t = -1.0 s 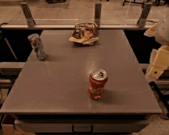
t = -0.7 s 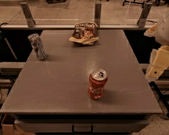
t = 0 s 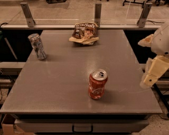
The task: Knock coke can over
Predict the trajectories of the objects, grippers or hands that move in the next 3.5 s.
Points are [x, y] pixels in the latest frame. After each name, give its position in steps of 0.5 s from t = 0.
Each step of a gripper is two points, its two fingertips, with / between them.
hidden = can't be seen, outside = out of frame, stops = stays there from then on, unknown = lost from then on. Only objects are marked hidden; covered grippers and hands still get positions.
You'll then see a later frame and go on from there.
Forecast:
red coke can: [97, 84] [97, 84] [97, 84] [96, 83] [90, 78] [84, 73] [80, 71] [78, 70]
robot gripper: [138, 44]/[142, 86] [126, 51]/[130, 93] [115, 58]/[118, 100] [103, 59]/[105, 101] [91, 48]/[91, 88] [80, 37]/[77, 75] [87, 31]/[82, 68] [102, 29]/[98, 66]

